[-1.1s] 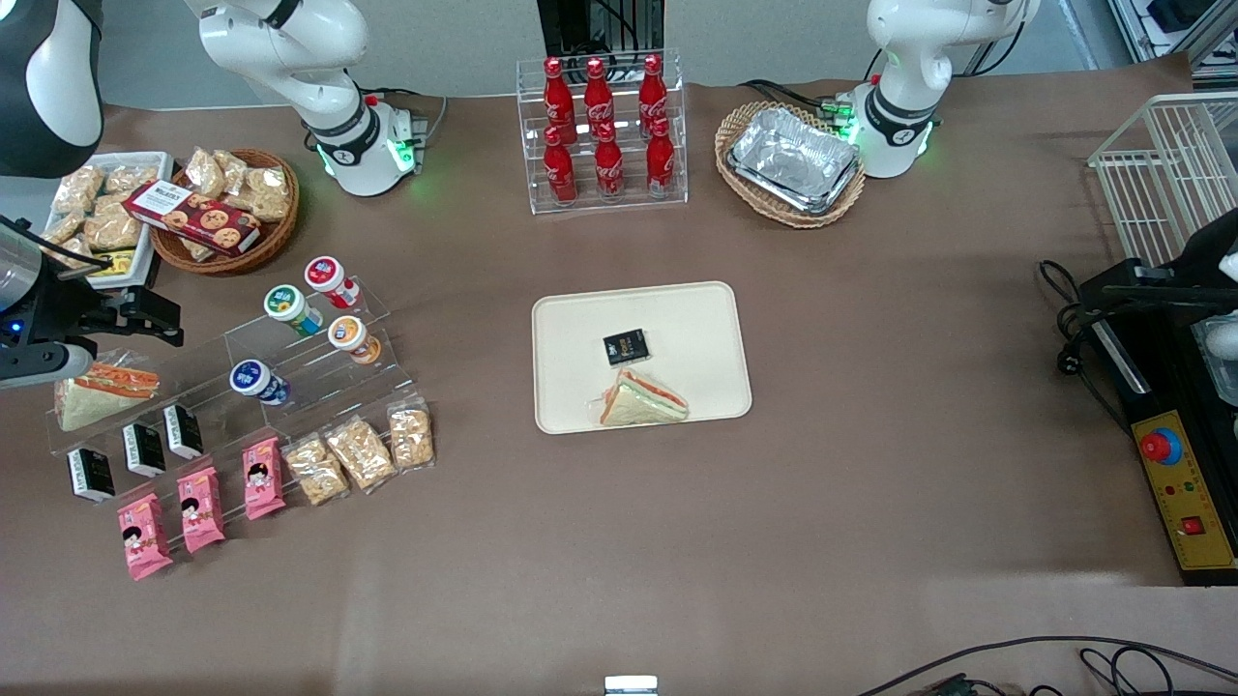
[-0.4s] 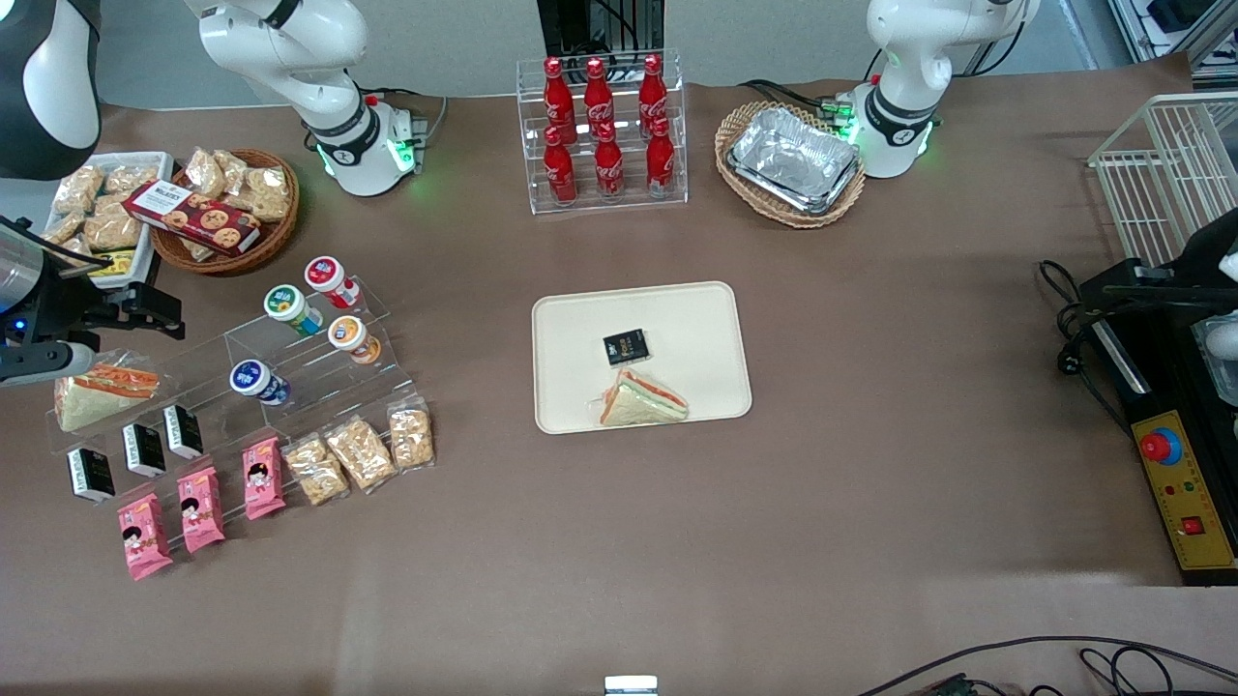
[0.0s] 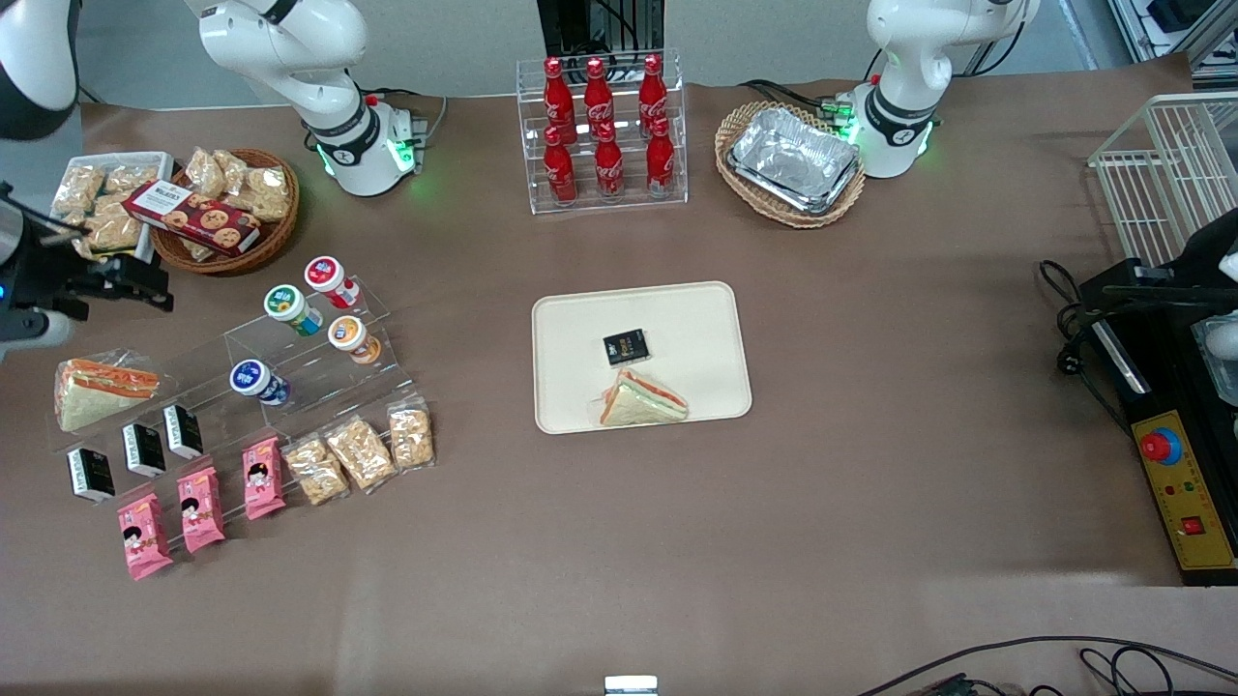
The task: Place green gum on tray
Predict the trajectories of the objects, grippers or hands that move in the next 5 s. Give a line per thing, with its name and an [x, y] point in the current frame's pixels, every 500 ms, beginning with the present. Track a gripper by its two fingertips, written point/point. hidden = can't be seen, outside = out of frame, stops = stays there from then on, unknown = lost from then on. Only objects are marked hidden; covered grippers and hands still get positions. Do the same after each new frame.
green gum bottle: [292, 309] [292, 309] [292, 309] [292, 309] [292, 309] [292, 309] [292, 309] [274, 299] [245, 278] [264, 258] [360, 261]
gripper: [94, 312]/[171, 304] [144, 249]/[209, 257] [209, 253]/[261, 270] [250, 276]/[296, 294] [265, 291]/[308, 309] [273, 301]/[313, 319] [286, 308]/[308, 318] [281, 304]/[302, 313] [234, 270]/[258, 279] [238, 252]/[265, 260] [347, 249]/[375, 259]

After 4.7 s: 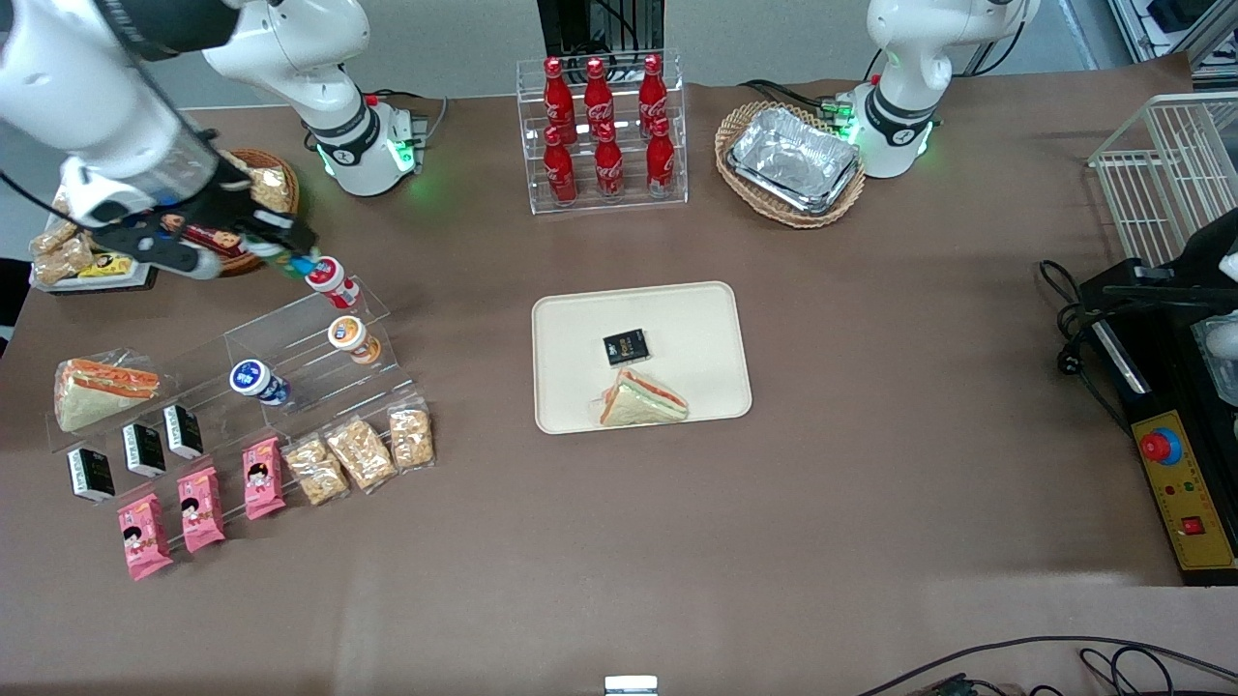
green gum bottle: [288, 253] [417, 268] [482, 289] [546, 309] [557, 314] [567, 318] stops
gripper: [278, 246]/[306, 254] [417, 260]/[443, 271] [512, 279]/[535, 290] [536, 302]/[557, 313] [562, 315]/[580, 326] [567, 318]/[583, 328] [557, 311]/[591, 333] [553, 310]/[591, 333] [529, 286]/[575, 308] [467, 262]/[528, 282] [318, 313]/[389, 312]

